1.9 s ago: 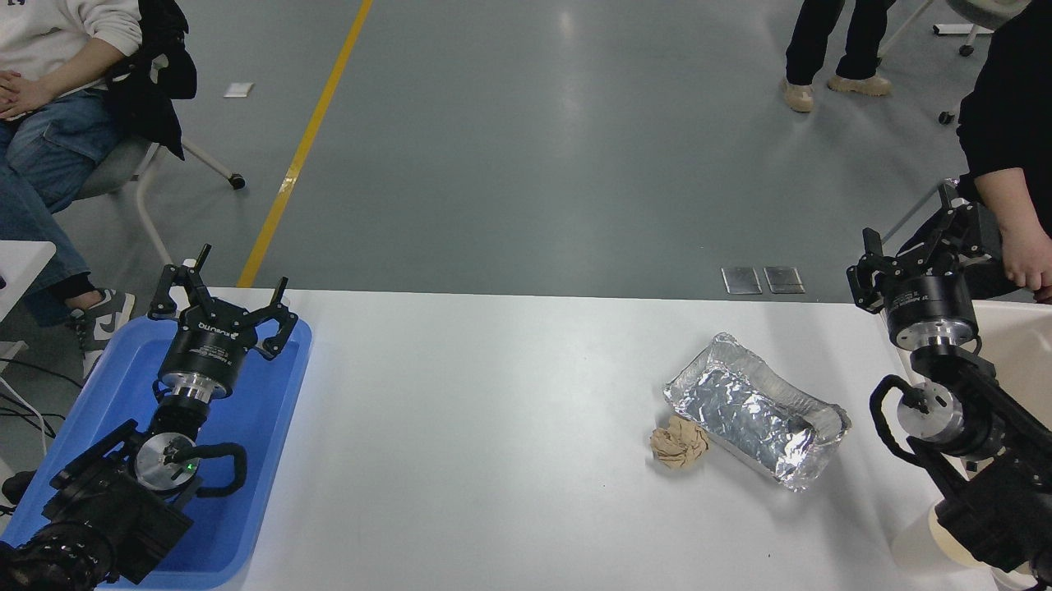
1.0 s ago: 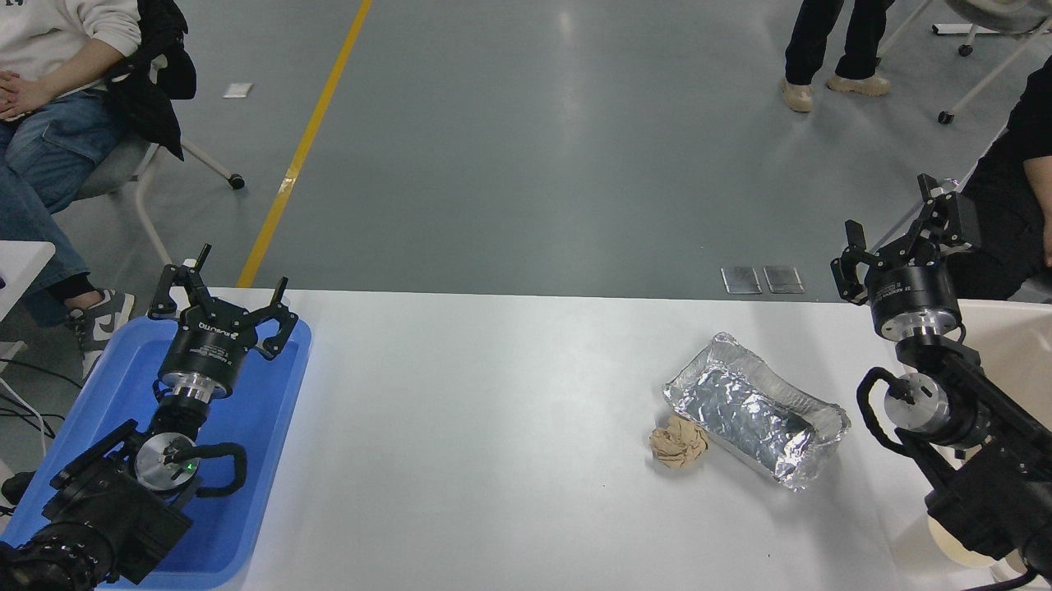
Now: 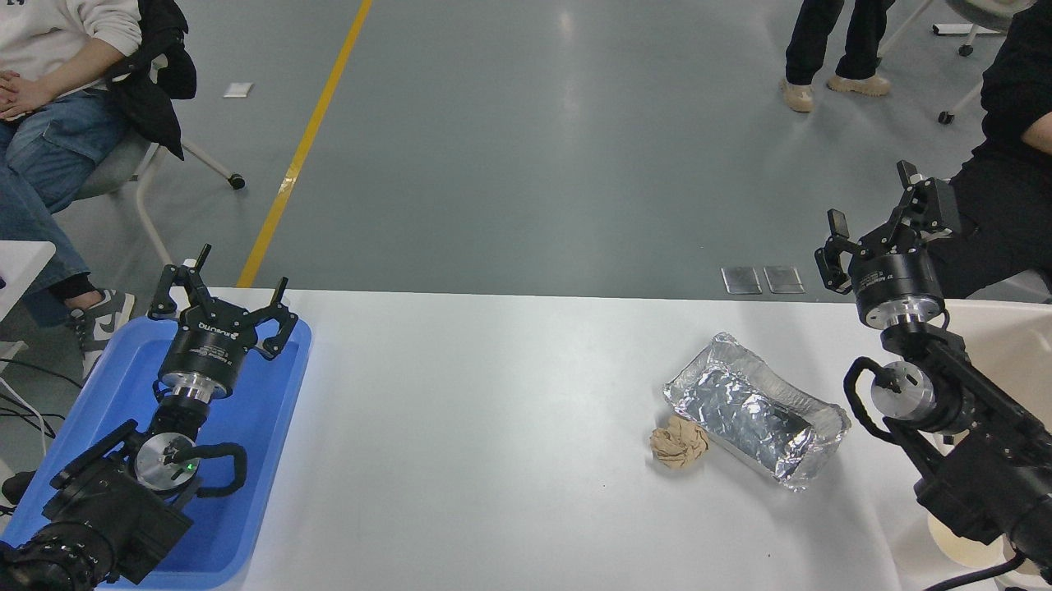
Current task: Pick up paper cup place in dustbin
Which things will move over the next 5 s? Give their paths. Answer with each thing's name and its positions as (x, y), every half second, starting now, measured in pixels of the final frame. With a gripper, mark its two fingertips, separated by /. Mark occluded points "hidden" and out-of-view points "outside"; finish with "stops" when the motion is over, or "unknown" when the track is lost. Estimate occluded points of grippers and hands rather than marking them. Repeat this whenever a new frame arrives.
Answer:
white paper cup: (945, 540) (945, 540) (945, 540) (945, 540) (945, 540) (945, 540) (945, 540) (945, 540) (948, 539) (962, 526) (973, 403)
right gripper: (833, 212)/(904, 163) (856, 203)/(911, 147) (888, 198)/(877, 134) (908, 223)/(926, 203) (992, 342)/(1002, 310) (1022, 442)/(1026, 408) (989, 502)/(992, 476) (972, 532)/(975, 510) (969, 541)/(972, 520) (982, 530)/(984, 510) (993, 405)/(1002, 387)

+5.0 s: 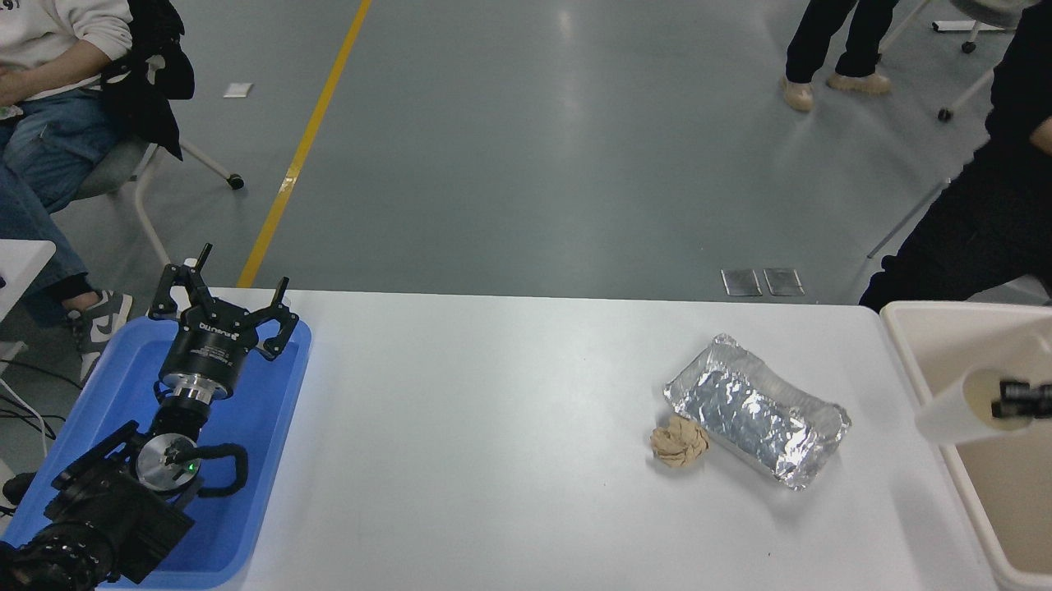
white paper cup: (973, 407) (988, 222) (999, 193) (1044, 217) hidden hidden (1027, 430) hidden hidden hidden hidden
right gripper: (993, 409)/(1001, 391) (1016, 225)/(1029, 219) (1030, 194)/(1043, 188) outside outside (1045, 445)/(1044, 381) (1024, 450)/(1024, 390) (1042, 361)/(1039, 316) outside (965, 107)/(1004, 28) (930, 113)/(927, 48)

